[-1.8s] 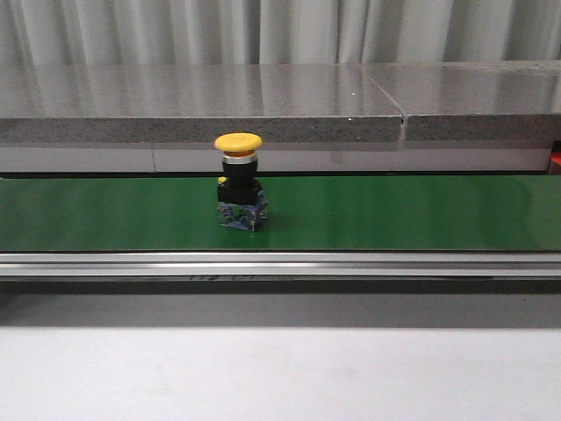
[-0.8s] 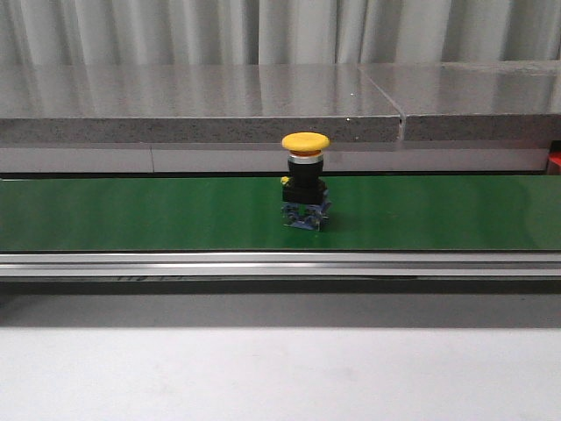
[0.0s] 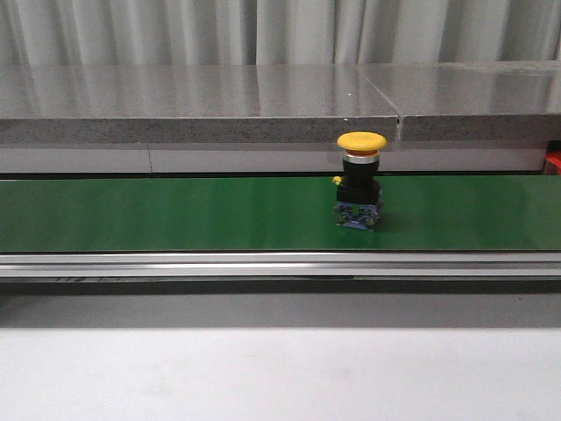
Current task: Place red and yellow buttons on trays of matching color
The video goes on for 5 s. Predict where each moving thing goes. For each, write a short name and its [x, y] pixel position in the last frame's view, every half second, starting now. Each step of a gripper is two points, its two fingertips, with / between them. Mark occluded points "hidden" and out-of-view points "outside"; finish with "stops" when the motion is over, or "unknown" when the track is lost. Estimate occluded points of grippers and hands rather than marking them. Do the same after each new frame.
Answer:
yellow push button: [360, 181] [396, 181] [435, 181] [471, 181] [501, 173] [513, 161] hidden hidden hidden hidden hidden
robot's right gripper: outside outside [528, 106]/outside [464, 178]/[508, 171] [462, 185]/[489, 180] [550, 103]/outside outside outside outside outside outside

